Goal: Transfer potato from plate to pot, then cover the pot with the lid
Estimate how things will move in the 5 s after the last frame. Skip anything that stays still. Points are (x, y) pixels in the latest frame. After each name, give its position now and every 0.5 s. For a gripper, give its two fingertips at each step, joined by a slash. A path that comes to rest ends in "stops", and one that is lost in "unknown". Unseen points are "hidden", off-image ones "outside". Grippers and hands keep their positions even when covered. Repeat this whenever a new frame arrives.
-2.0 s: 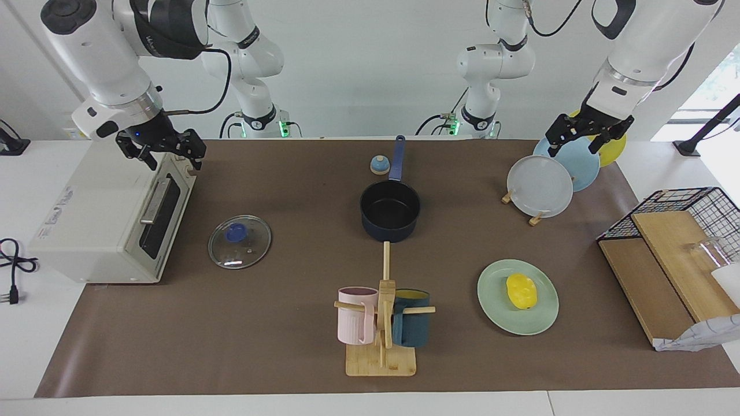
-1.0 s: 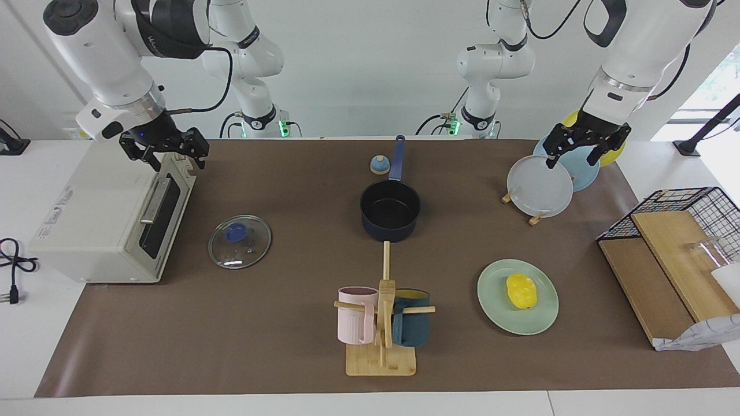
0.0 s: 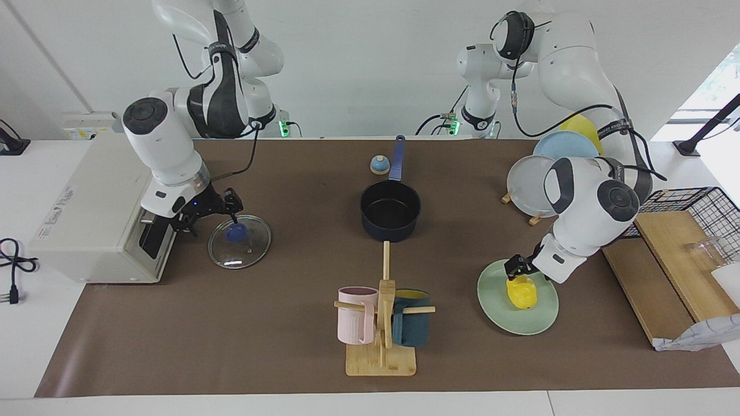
yellow potato: (521, 291) (522, 291) (522, 293) (523, 294) (510, 257) (470, 191) (395, 195) (392, 208) stops
glass lid with blue knob: (239, 242) (239, 242) (239, 242) (239, 242) (240, 240) (237, 232) (225, 209) (240, 202) (249, 200) (258, 197) (281, 193)
robot's left gripper: (512, 286)/(546, 285) (515, 292)/(549, 292) (508, 297)/(540, 295) (509, 296)/(536, 294) (511, 273)/(534, 270) (438, 184)/(463, 182) (382, 199)/(403, 199) (379, 214)/(399, 214) (380, 214)/(400, 214) (376, 210)/(405, 211) (417, 184)/(451, 183)
robot's right gripper: (210, 241)/(244, 228) (219, 240)/(251, 228) (222, 239)/(253, 229) (223, 239)/(252, 230) (226, 239)/(250, 231) (224, 232)/(246, 225) (209, 202)/(236, 193) (225, 195)/(252, 189) (232, 192)/(259, 191) (242, 190)/(268, 188) (263, 186)/(289, 183)

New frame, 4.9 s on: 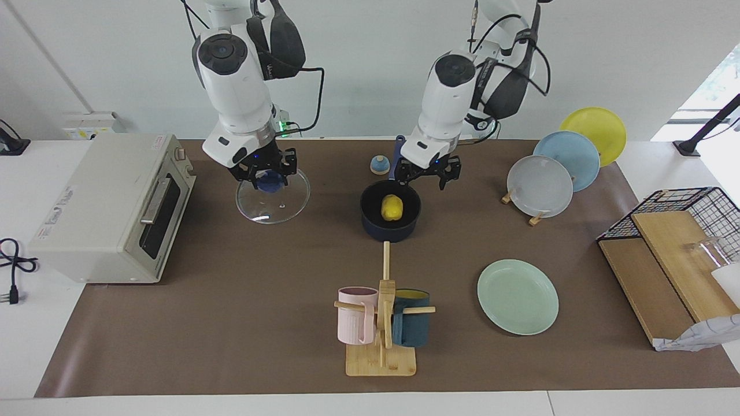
glass lid with blue knob: (273, 194) (332, 192) (379, 194) (387, 199) (390, 204) stops
robot's left gripper: (407, 190)/(440, 188) (505, 172)/(543, 173) (557, 167)/(595, 167) (562, 161)/(602, 161) (552, 164)/(591, 164) (552, 158)/(590, 158) stops
robot's right gripper: (258, 187)/(284, 183) (323, 181)/(349, 180) (373, 186)/(396, 185) (378, 191)/(400, 190) (381, 197)/(403, 196) (381, 198)/(403, 196) (379, 199)/(407, 197) (374, 194)/(408, 192) (290, 180)/(330, 180) (212, 169)/(253, 169) (180, 170)/(219, 173)

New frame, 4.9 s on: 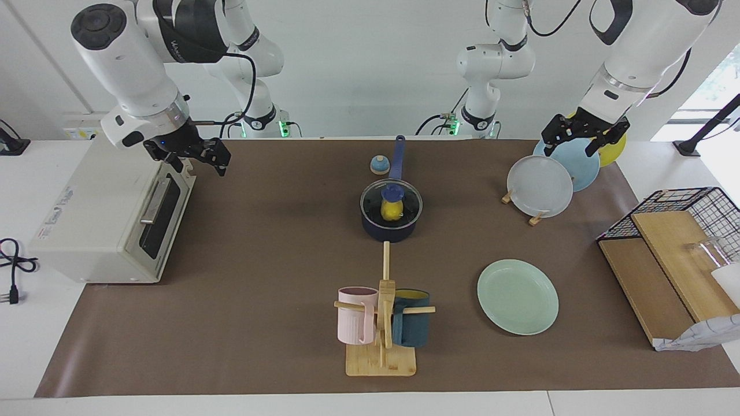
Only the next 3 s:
robot's right gripper: (181, 170)/(221, 173) (178, 166)/(218, 167) (172, 164)/(214, 164) (165, 166)/(207, 165) (162, 166)/(204, 165) (152, 165)/(194, 166) (154, 166)/(196, 166)

